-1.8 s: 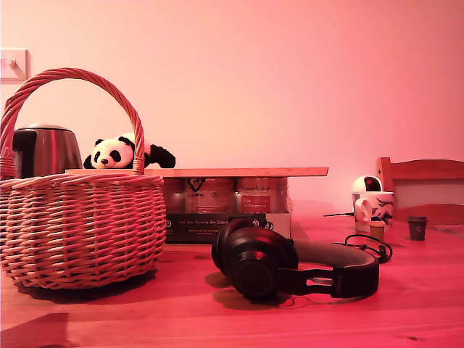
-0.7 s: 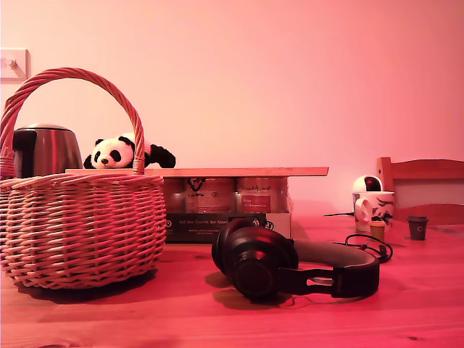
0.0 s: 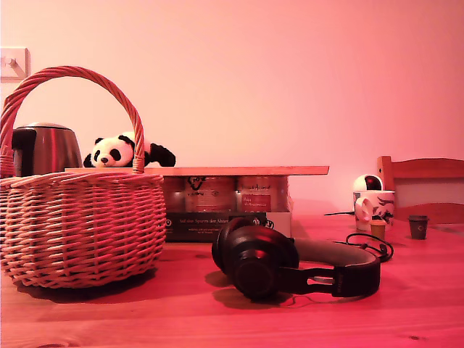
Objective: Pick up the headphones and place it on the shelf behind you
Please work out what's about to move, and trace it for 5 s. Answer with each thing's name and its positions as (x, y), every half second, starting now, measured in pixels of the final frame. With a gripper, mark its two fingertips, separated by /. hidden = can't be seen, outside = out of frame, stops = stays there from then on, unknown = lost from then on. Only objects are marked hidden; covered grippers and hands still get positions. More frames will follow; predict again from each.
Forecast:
black robot gripper: outside outside outside (395, 77)/(442, 105) (347, 60)/(390, 94) (347, 138)/(397, 157) (344, 186)/(392, 192) (337, 209)/(383, 213) (339, 247)/(382, 250) (343, 264)/(385, 265) (355, 267)/(385, 267)

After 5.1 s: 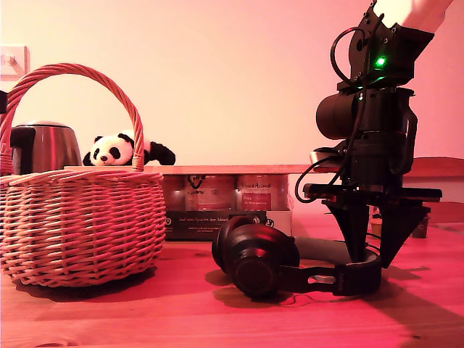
black headphones: (290, 260) (290, 260) (288, 263) (277, 246) (252, 173) (251, 137) (250, 101) (248, 80) (243, 68) (237, 101) (239, 130)
black robot gripper: (357, 268)/(385, 268) (362, 268)/(377, 268) (362, 267)/(373, 267) (354, 250)/(362, 251) (322, 182)/(329, 183) (316, 147)/(323, 148) (309, 112)/(316, 114) (303, 92)/(309, 95) (295, 85)/(301, 88) (285, 120)/(290, 123) (286, 146)/(290, 149)

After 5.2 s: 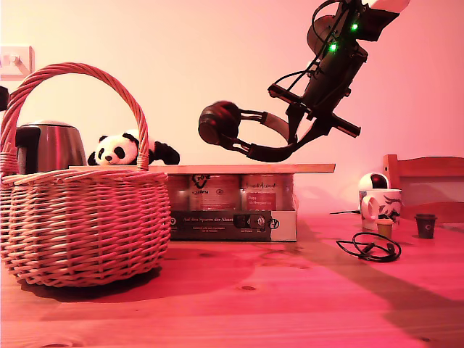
black headphones: (243, 133) (241, 146) (240, 147) (240, 148) (239, 149) (239, 149) (238, 154) (236, 154) (235, 154) (236, 153) (233, 151)
black robot gripper: (289, 147)/(294, 150) (289, 146)/(294, 152) (284, 135)/(288, 138) (279, 124)/(282, 125) (276, 115)/(279, 116) (277, 111)/(280, 112) (249, 60)/(253, 61) (262, 62)/(265, 62) outside (233, 25)/(236, 26) (246, 33)/(249, 34)

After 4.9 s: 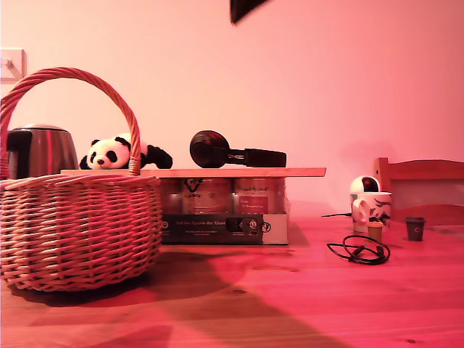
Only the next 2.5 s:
black robot gripper: (231, 22)/(234, 23) (288, 39)/(291, 40) (343, 31)/(346, 34) (409, 7)/(412, 10) (443, 15)/(446, 19) (420, 38)/(422, 43)

